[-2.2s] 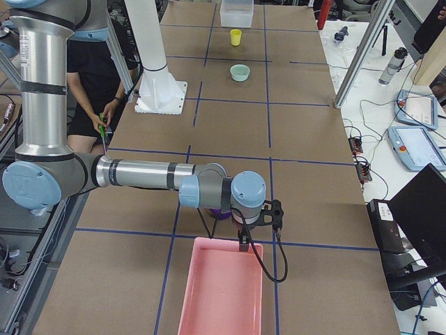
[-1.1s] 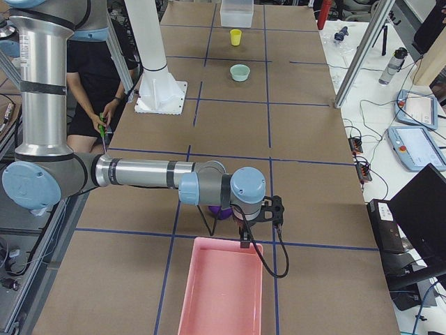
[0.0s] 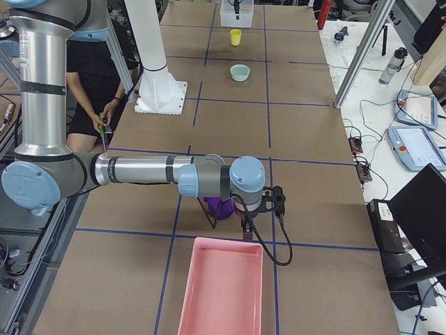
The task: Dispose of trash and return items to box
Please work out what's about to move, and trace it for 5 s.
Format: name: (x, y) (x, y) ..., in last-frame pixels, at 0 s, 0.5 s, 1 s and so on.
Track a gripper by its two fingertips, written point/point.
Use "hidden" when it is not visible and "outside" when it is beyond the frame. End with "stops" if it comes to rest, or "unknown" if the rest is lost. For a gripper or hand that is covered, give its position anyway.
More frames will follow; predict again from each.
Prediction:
yellow cup: (236, 37) (236, 37) (236, 37) (236, 37) (236, 35) (236, 33) (243, 22) (249, 11) hidden hidden hidden
robot's left gripper: (237, 19)/(237, 22) (235, 27)/(236, 31) (235, 31)/(235, 36) (234, 36)/(234, 38) (234, 36)/(234, 37) (235, 33)/(235, 33) (241, 22)/(241, 23) (250, 10)/(250, 10) (252, 4)/(252, 4) outside outside
robot's right gripper: (246, 209)/(247, 235) (246, 210)/(247, 235) (246, 210)/(247, 235) (246, 210)/(247, 235) (246, 209)/(248, 234) (248, 201)/(251, 226) (242, 194)/(243, 218) (245, 177)/(243, 200) (234, 184)/(229, 204) (224, 187)/(218, 207) (220, 187)/(214, 206)

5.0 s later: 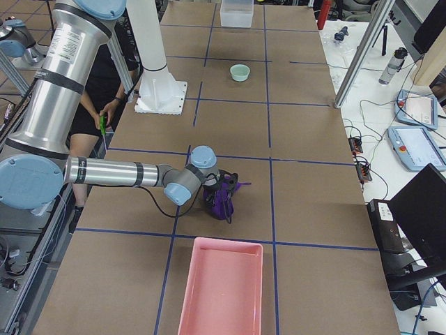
yellow cup: hidden hidden hidden hidden hidden hidden (244, 1) (240, 1) (235, 4) (233, 8) (233, 12)
purple cloth: (220, 198) (220, 199) (220, 199) (219, 197) (220, 195) (223, 192) (231, 184) (234, 188) (233, 199) (232, 207) (232, 211)
robot's left gripper: outside outside outside outside outside outside outside outside (234, 2)/(234, 2) (233, 12)/(233, 12) (233, 14)/(233, 14)
robot's right gripper: (219, 187)/(213, 206) (213, 191)/(207, 209) (211, 195)/(207, 208) (209, 198)/(208, 200) (210, 190)/(210, 191) (215, 185)/(215, 187) (225, 176)/(224, 177) (230, 178)/(229, 180) (227, 192)/(227, 193) (225, 201)/(225, 203) (224, 206)/(224, 208)

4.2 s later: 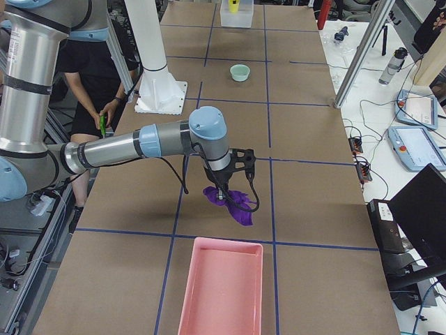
yellow cup: (233, 5) (233, 10) (233, 14) (233, 17) (233, 17) (233, 17) (233, 17) (233, 17) hidden hidden hidden
purple cloth: (232, 204) (232, 209) (232, 214) (231, 220) (232, 231) (232, 242) (228, 265) (223, 289) (223, 293) (222, 295) (222, 297)
robot's left gripper: (233, 7)/(233, 7) (232, 14)/(232, 14) (234, 14)/(234, 15) (241, 9)/(238, 13) outside outside (256, 7)/(255, 13) (251, 21)/(251, 26) (246, 31)/(246, 35) (242, 47)/(243, 52) (240, 58)/(242, 64)
robot's right gripper: (226, 196)/(226, 198) (225, 204)/(225, 206) (224, 207)/(224, 209) (224, 209)/(224, 211) (223, 214)/(223, 216) (225, 230)/(225, 232) (218, 263)/(218, 265) (219, 281)/(220, 285) (230, 255)/(229, 282) (246, 223)/(243, 250) (250, 206)/(248, 231)

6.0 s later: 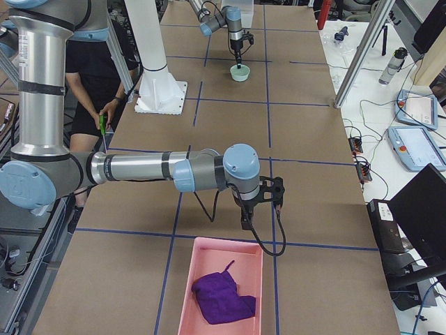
mint green bowl: (240, 73) (244, 58) (248, 44) (254, 29) (258, 13) hidden hidden hidden hidden (241, 8) (241, 8)
robot's left gripper: (238, 69)/(239, 71) (238, 65)/(238, 65) (249, 45)/(249, 45) (253, 27)/(253, 27) (258, 8)/(258, 8) outside outside outside outside outside outside
robot's right gripper: (251, 199)/(249, 225) (250, 199)/(249, 224) (250, 200)/(248, 225) (248, 208)/(245, 233) stops

